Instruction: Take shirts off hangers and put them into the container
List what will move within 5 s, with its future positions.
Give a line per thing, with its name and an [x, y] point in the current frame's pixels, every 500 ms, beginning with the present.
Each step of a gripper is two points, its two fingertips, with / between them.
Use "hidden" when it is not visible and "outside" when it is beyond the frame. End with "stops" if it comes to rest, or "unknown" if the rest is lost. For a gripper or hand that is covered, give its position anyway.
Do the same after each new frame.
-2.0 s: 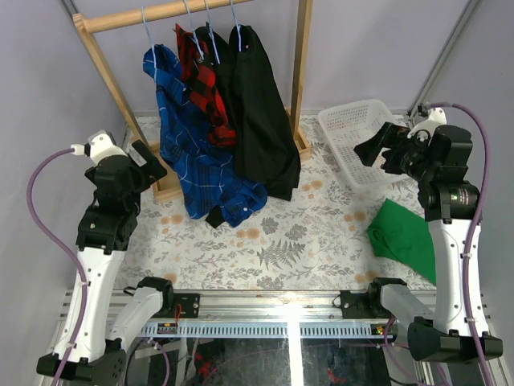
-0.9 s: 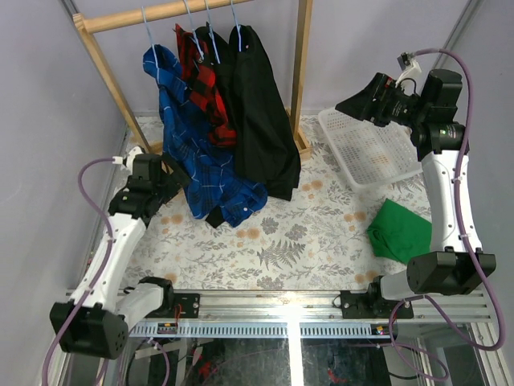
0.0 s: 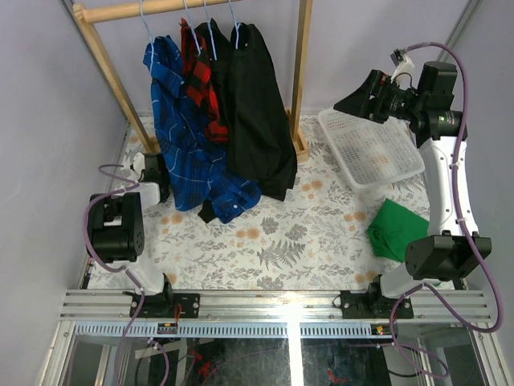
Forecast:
black button-up shirt: [259, 120] [258, 119] [256, 118] [256, 118] [256, 118] [258, 118] [262, 119] [259, 118] [259, 118] [264, 119] [268, 113]
light blue wire hanger: [239, 47] [238, 47] [237, 46] [237, 46] [236, 46] [238, 46] [242, 46] [238, 46] [239, 46] [250, 46] [264, 47]
robot's left gripper: [166, 189]/[179, 168] [153, 184]/[165, 161] [131, 191]/[142, 164] [115, 158]/[130, 132] [118, 149]/[137, 127] [130, 147]/[151, 128] [131, 153]/[154, 136] [133, 155]/[156, 138] [136, 157]/[159, 140] stops
robot's right gripper: [335, 106]/[350, 111] [294, 100]/[319, 100] [236, 87]/[263, 88] [222, 92]/[248, 94] [227, 83]/[256, 86] [214, 100]/[239, 99] [253, 84]/[272, 84] [234, 92]/[261, 90] [217, 90]/[242, 90] [242, 89]/[256, 89] [268, 92]/[275, 92]

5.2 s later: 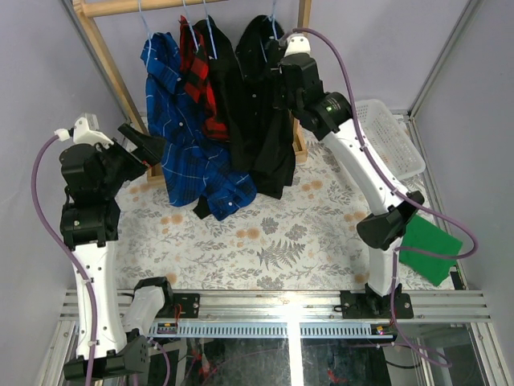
black button-up shirt: [267, 108] [270, 107] [270, 101] [291, 101] [321, 107] [320, 159] [298, 209] [274, 236] [267, 246] stops
light blue wire hanger: [269, 48] [271, 45] [273, 39] [294, 38] [329, 44] [313, 109] [270, 162] [238, 177] [229, 190] stops
robot's left gripper: [138, 154]/[162, 139] [150, 148]/[173, 139] [163, 148]/[185, 143] [165, 148]/[185, 143] [187, 150]/[207, 150] [187, 152]/[212, 152] [136, 152]/[162, 141] [151, 146]/[177, 137] [196, 162]/[216, 166] [210, 169]/[226, 176] [223, 168]/[237, 171]
robot's right gripper: [279, 90]/[279, 90] [284, 82]/[284, 82] [288, 79]/[288, 79] [307, 94]/[307, 94] [369, 113]/[369, 113] [345, 169]/[345, 169] [357, 192]/[357, 192] [293, 199]/[293, 199] [286, 209]/[286, 209] [279, 214]/[279, 214] [279, 215]/[279, 215]

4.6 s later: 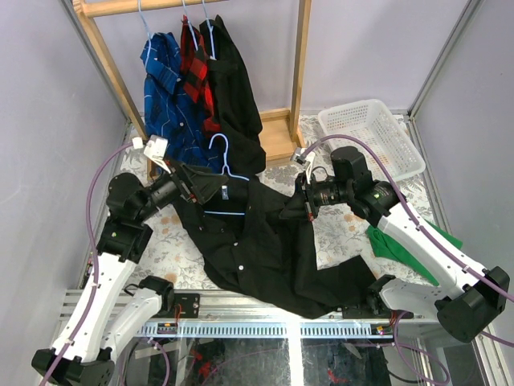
light blue wire hanger: [226, 191] [227, 192] [227, 193] [228, 193] [228, 192] [228, 193] [228, 198] [228, 201] [230, 200] [233, 200] [239, 198]
robot's left gripper: [213, 169]/[227, 175] [221, 164]/[235, 165] [207, 159]/[230, 153] [215, 164]/[234, 162] [222, 158]/[234, 158] [229, 158]/[233, 158] [226, 163]/[226, 163] [227, 168]/[227, 168] [229, 167]/[230, 167] [234, 170]/[234, 170] [233, 171]/[233, 171]
robot's right gripper: [279, 215]/[279, 215] [280, 216]/[280, 216] [282, 217]/[282, 217] [282, 216]/[282, 216] [282, 216]/[282, 216] [281, 216]/[281, 216] [284, 205]/[297, 189] [271, 204]/[286, 189] [267, 203]/[287, 188] [275, 193]/[275, 193] [301, 178]/[301, 178]

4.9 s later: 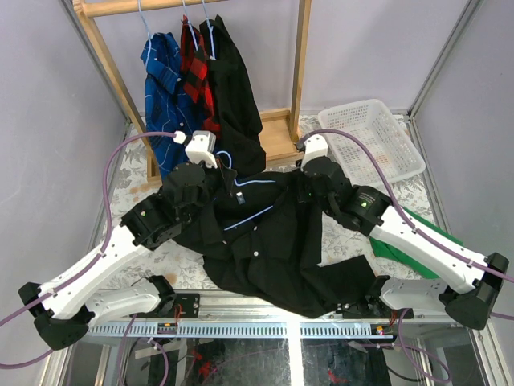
light blue wire hanger: [239, 198] [239, 198] [239, 198] [237, 199] [230, 202] [234, 206] [241, 213] [243, 215] [243, 214] [248, 206] [264, 194]
robot's left gripper: [233, 170]/[234, 170] [227, 173]/[227, 173] [228, 175]/[228, 175] [225, 178]/[225, 178] [214, 180]/[215, 180] [225, 184]/[225, 184] [235, 190]/[236, 190] [236, 192]/[237, 192] [220, 188]/[240, 197] [203, 197]/[226, 201] [201, 209]/[209, 208]
robot's right gripper: [297, 179]/[297, 179] [311, 181]/[318, 180] [287, 189]/[310, 181] [312, 176]/[316, 175] [301, 191]/[314, 188] [301, 201]/[319, 181] [296, 231]/[301, 208] [302, 229]/[302, 229] [304, 228]/[304, 228] [309, 222]/[309, 222] [319, 220]/[319, 220]

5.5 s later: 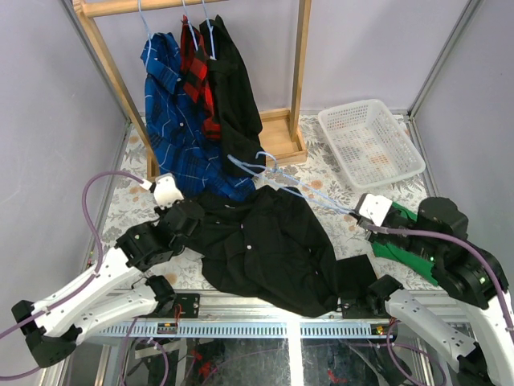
light blue wire hanger: [285, 182] [307, 127] [302, 77] [293, 53] [281, 50] [285, 48] [288, 51] stops
robot's left gripper: [189, 210]/[189, 210] [227, 215]/[227, 215] [223, 214]/[242, 219] [207, 209]/[233, 212] [205, 209]/[232, 211] [203, 208]/[231, 210] [201, 209]/[230, 208] [195, 210]/[224, 206] [184, 211]/[212, 204] stops
robot's right gripper: [350, 210]/[350, 210] [343, 176]/[343, 176] [321, 124]/[321, 124] [302, 78]/[302, 78] [297, 95]/[297, 95] [294, 113]/[318, 105] [312, 160]/[339, 154] [261, 222]/[282, 213] [236, 223]/[258, 215] [242, 225]/[250, 223] [255, 203]/[255, 203]

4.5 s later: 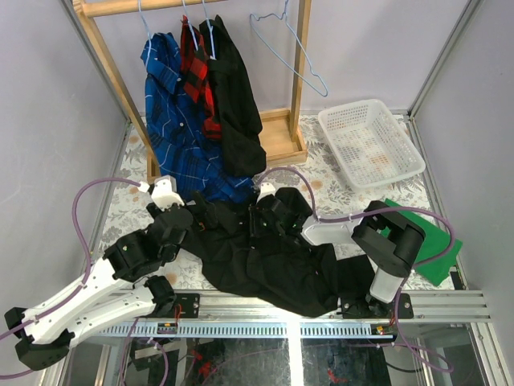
black button-up shirt: [274, 252] [283, 248] [289, 245] [294, 256] [293, 257] [296, 254] [303, 229] [307, 216] [306, 225] [307, 231] [317, 215]
robot's left gripper: [184, 212]/[213, 205] [186, 213]/[214, 205] [187, 212]/[216, 204] [195, 210]/[224, 204] [195, 210]/[224, 203] [194, 210]/[223, 203] [194, 209]/[222, 202] [195, 210]/[223, 203] [197, 211]/[226, 204] [191, 211]/[219, 204] [191, 212]/[220, 205]
robot's right gripper: [244, 227]/[249, 225] [258, 198]/[258, 198] [278, 218]/[278, 218] [294, 257]/[310, 245] [280, 262]/[301, 247] [289, 254]/[293, 251] [305, 177]/[305, 177] [305, 234]/[314, 231] [283, 211]/[311, 210] [287, 230]/[313, 232] [312, 220]/[313, 220]

